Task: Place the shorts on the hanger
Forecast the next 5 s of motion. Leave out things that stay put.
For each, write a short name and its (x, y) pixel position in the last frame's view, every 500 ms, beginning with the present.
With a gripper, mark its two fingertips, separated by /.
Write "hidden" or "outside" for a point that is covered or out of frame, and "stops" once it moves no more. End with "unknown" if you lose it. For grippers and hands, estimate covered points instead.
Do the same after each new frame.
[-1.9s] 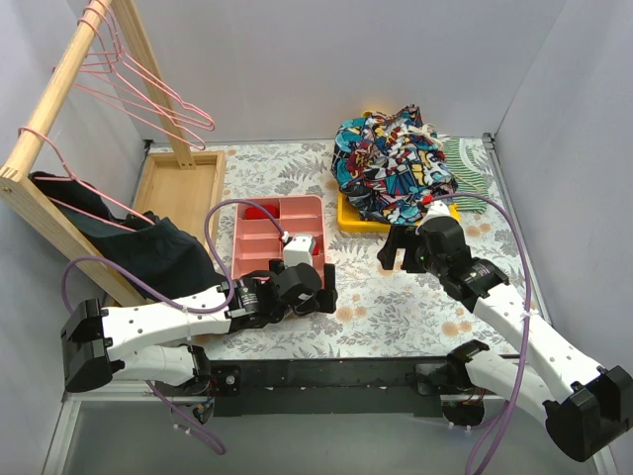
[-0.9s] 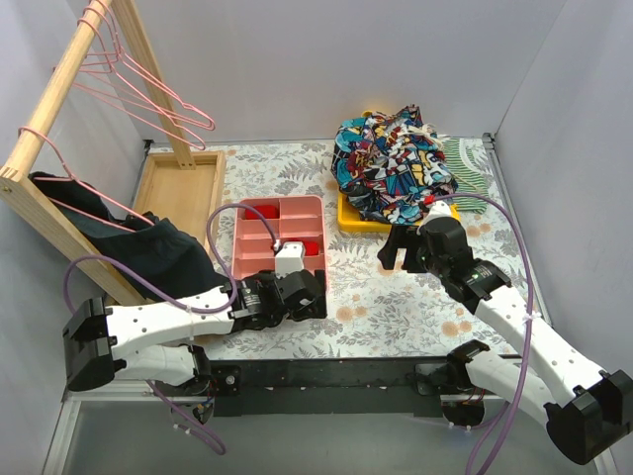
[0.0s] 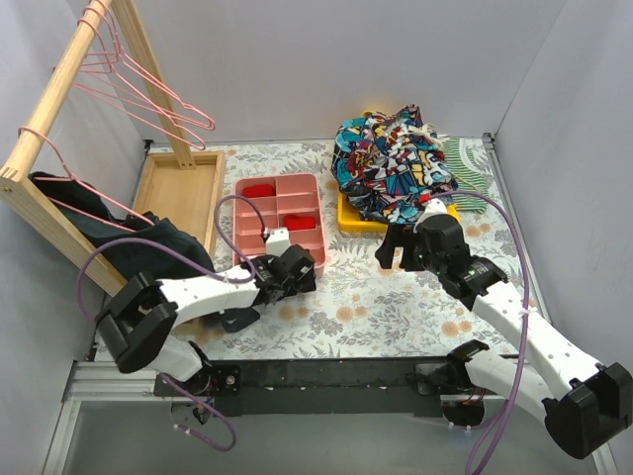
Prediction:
pink compartment tray: (279, 226) (278, 188) (279, 178) stops
colorful comic-print shorts: (391, 166) (391, 166) (391, 166) (391, 166) (399, 170) (369, 232) (362, 245) (362, 245) (362, 245) (367, 243) (368, 209)
robot's left gripper: (273, 287)/(307, 281) (281, 250)/(312, 241) (286, 233)/(317, 226) (289, 234)/(321, 232) (292, 238)/(327, 239) (278, 213)/(315, 209) (276, 257)/(303, 254) (299, 296)/(322, 296) (300, 304)/(317, 302) (295, 300)/(296, 299) (288, 195)/(291, 195)
robot's right gripper: (377, 252)/(408, 252) (374, 225)/(406, 226) (376, 185)/(406, 190) (352, 152)/(377, 156) (365, 144)/(365, 144) (350, 167)/(354, 166) (366, 237)/(394, 232) (373, 252)/(390, 248) (369, 255)/(385, 249) (367, 241)/(367, 241) (422, 137)/(422, 137)

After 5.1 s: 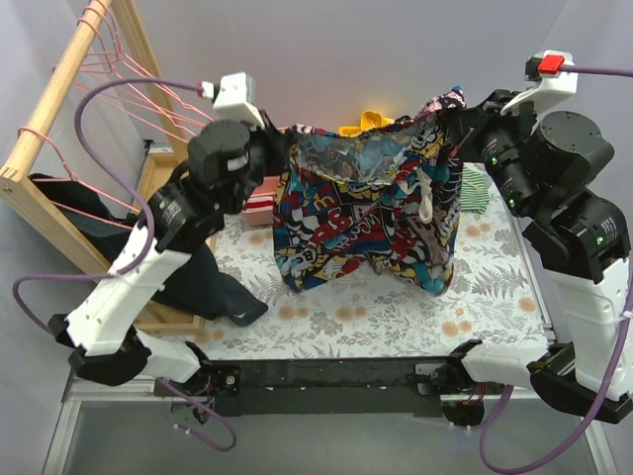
colorful comic-print shorts: (368, 200) (368, 265) (370, 273) stops
pink wire hanger: (141, 96) (141, 96) (141, 96) (141, 96) (141, 96) (141, 96) (141, 96) (138, 94) (123, 87) (143, 98) (164, 106)
robot's left gripper: (288, 138)/(290, 138) (298, 215)/(300, 216) (285, 174)/(314, 172) (203, 142)/(240, 129) (164, 134)/(190, 116) (163, 125)/(176, 112) (158, 117)/(168, 105) (160, 109)/(161, 107) (151, 104)/(153, 102) (167, 111)/(169, 109) (189, 126)/(191, 124)
robot's right gripper: (447, 111)/(447, 111) (424, 221)/(424, 221) (396, 218)/(419, 219) (375, 211)/(395, 209) (371, 213)/(391, 211) stops

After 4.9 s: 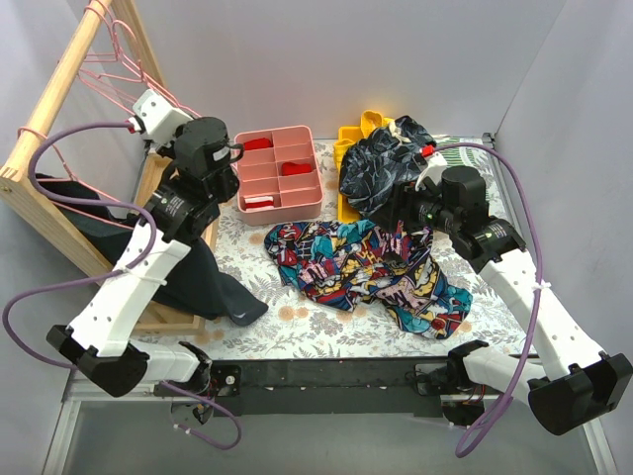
colorful comic-print shorts: (370, 273) (370, 273) (370, 273) (370, 273) (370, 273) (372, 271) (372, 270) (372, 270) (376, 267) (373, 260) (374, 255)
pink wire hanger: (153, 104) (193, 111) (329, 131) (326, 246) (329, 286) (342, 275) (342, 272) (342, 272) (343, 258) (339, 246) (344, 241)
robot's left gripper: (191, 127)/(193, 124) (235, 138)/(237, 136) (342, 171)/(345, 171) (311, 279)/(313, 280) (308, 315)/(309, 315) (326, 294)/(327, 295) (322, 291)/(324, 293) (321, 296)/(322, 297) (334, 276)/(335, 278) (320, 263)/(321, 265) (320, 268)/(322, 270)
robot's right gripper: (370, 215)/(390, 212) (373, 214)/(393, 210) (398, 216)/(425, 215) (402, 266)/(422, 266) (407, 256)/(407, 256) (408, 242)/(408, 242) (411, 245)/(411, 245) (410, 246)/(410, 246) (382, 227)/(382, 227) (357, 231)/(372, 227) (380, 211)/(409, 214)

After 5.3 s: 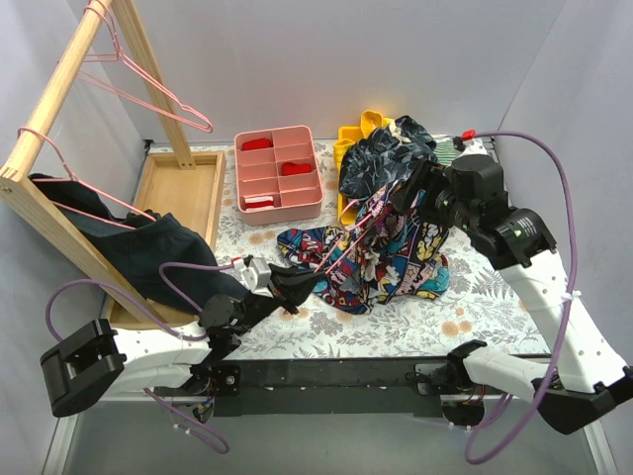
colorful comic-print shorts: (377, 252) (377, 254) (381, 251) (381, 251) (381, 251) (382, 252) (382, 255) (384, 249) (380, 256) (367, 280) (368, 280)
pink wire hanger: (350, 239) (373, 260) (394, 278) (396, 279) (395, 273) (393, 258) (389, 253) (395, 239) (395, 244) (383, 273) (380, 273)
robot's left gripper: (324, 270)/(325, 272) (345, 277)/(347, 279) (357, 271)/(370, 290) (331, 278)/(352, 285) (336, 291)/(355, 297) (332, 285)/(334, 285) (327, 295)/(328, 295) (326, 295)/(328, 295) (371, 247)/(372, 247) (343, 287)/(352, 291) (326, 285)/(347, 303)
robot's right gripper: (391, 197)/(418, 205) (388, 214)/(401, 222) (404, 228)/(405, 229) (407, 236)/(408, 237) (409, 236)/(410, 236) (414, 231)/(415, 231) (424, 216)/(425, 217) (427, 218)/(427, 219) (427, 190)/(427, 191) (399, 258)/(400, 259) (393, 253)/(394, 254)

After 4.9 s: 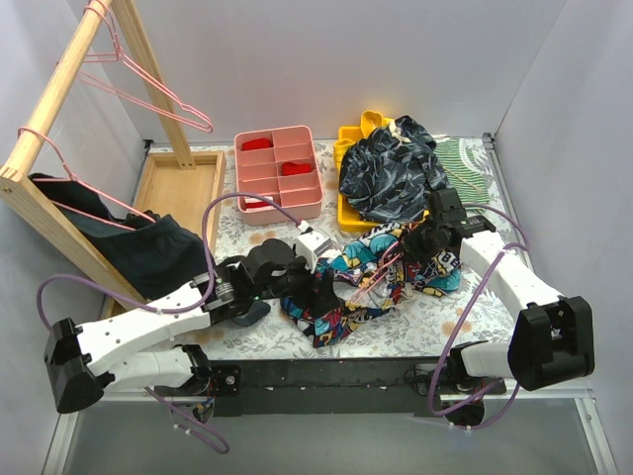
colorful comic-print shorts: (367, 280) (369, 280) (371, 279) (372, 279) (375, 279) (379, 274) (383, 238) (376, 202) (367, 184) (337, 190) (301, 198)
pink wire hanger: (380, 273) (380, 273) (381, 273) (382, 268) (379, 266) (382, 253) (377, 206) (376, 167) (362, 134) (323, 122) (272, 127)
robot's left gripper: (324, 287)/(341, 303) (326, 314)/(336, 324) (348, 306)/(357, 315) (361, 314)/(366, 318) (371, 319)/(372, 320) (374, 311)/(376, 312) (378, 261)/(379, 263) (376, 238)/(377, 240) (381, 199)/(382, 200) (365, 168)/(367, 168) (326, 155)/(328, 154)
robot's right gripper: (393, 253)/(393, 254) (392, 254)/(393, 255) (392, 253)/(393, 254) (384, 247)/(385, 248) (376, 234)/(389, 245) (386, 182)/(415, 197) (441, 128)/(471, 148) (420, 126)/(442, 144) (349, 174)/(368, 182) (318, 201)/(334, 206) (297, 208)/(311, 211)

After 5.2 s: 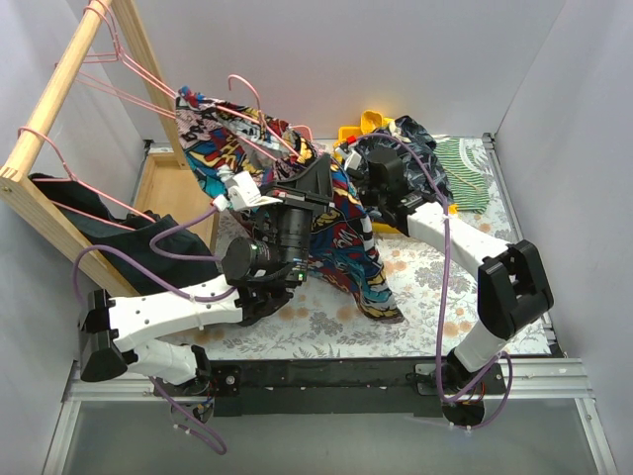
colorful comic-print shorts: (289, 200) (259, 187) (240, 176) (222, 173) (205, 174) (197, 174) (185, 172) (171, 172) (165, 181) (164, 194) (166, 200)
pink wire hanger: (253, 131) (208, 108) (184, 89) (158, 86) (139, 88) (131, 87) (114, 88) (95, 96) (86, 112) (92, 132) (101, 146)
robot's left gripper: (324, 154)/(326, 153) (281, 119)/(283, 117) (259, 103)/(261, 101) (228, 95)/(229, 92) (203, 98)/(205, 95) (199, 98)/(200, 95) (178, 92)/(179, 89) (167, 100)/(168, 97) (152, 114)/(152, 111) (158, 124)/(159, 114) (152, 155)/(162, 114)
robot's right gripper: (296, 210)/(310, 212) (292, 219)/(307, 221) (292, 221)/(307, 222) (293, 222)/(308, 223) (293, 228)/(308, 228) (292, 229)/(308, 229) (290, 234)/(306, 233) (291, 236)/(307, 236) (288, 240)/(304, 238) stops

